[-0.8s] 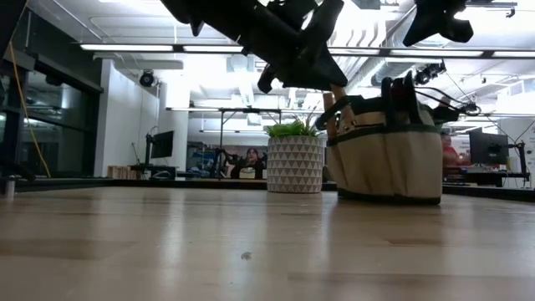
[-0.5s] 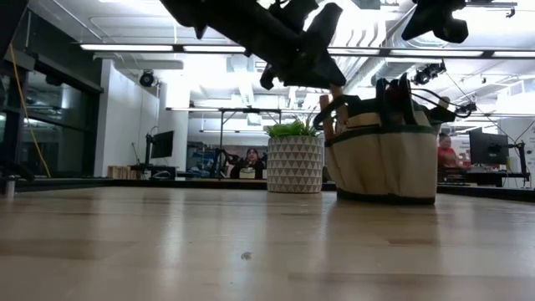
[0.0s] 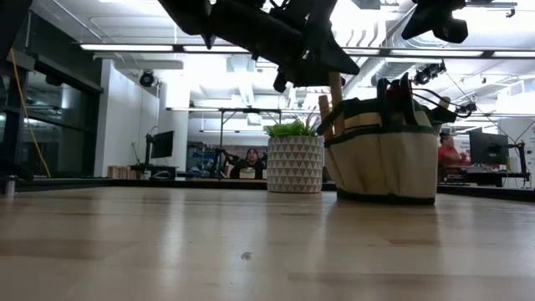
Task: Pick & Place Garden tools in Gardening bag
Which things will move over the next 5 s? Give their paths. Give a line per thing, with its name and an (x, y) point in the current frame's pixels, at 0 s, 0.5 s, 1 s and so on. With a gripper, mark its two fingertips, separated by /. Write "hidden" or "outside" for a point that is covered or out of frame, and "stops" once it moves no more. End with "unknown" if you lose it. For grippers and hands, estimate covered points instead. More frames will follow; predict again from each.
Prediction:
robot's left gripper: (343, 82)/(355, 71) (323, 47)/(334, 37) (254, 46)/(260, 39) (205, 59)/(208, 45) (181, 69)/(183, 54) (179, 72)/(181, 58) (171, 82)/(173, 69) (160, 82)/(161, 70) (149, 74)/(149, 61) stops
robot's right gripper: (402, 37)/(403, 38) (402, 21)/(402, 22) (373, 0)/(372, 1) (338, 51)/(338, 52) (331, 67)/(331, 67) (344, 80)/(343, 80) (342, 68)/(340, 79) (325, 80)/(324, 92) (325, 88)/(325, 93) (326, 89)/(325, 91) (328, 82)/(326, 84)

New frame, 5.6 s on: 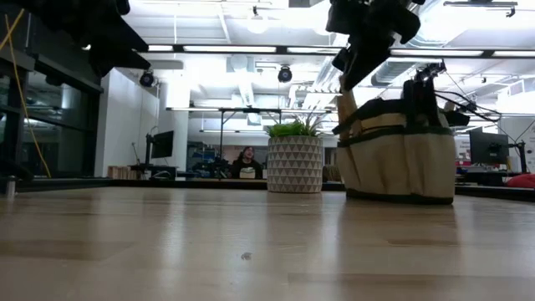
wooden-handled garden tool: (355, 130) (361, 135) (367, 140) stops
robot's left gripper: (149, 65)/(147, 49) (150, 61)/(149, 45) (149, 61)/(149, 45) (148, 64)/(148, 49) (145, 68)/(147, 55) (144, 60)/(139, 44) (137, 63)/(128, 46) (134, 68)/(123, 53) (136, 66)/(128, 48) stops
robot's right gripper: (345, 89)/(343, 90) (360, 95)/(357, 99) (362, 84)/(360, 88) (381, 36)/(382, 44) (412, 48)/(413, 58) (400, 21)/(395, 36) (420, 11)/(411, 25) (431, 39)/(424, 51) (442, 50)/(432, 62) (463, 39)/(448, 53) (462, 40)/(448, 53)

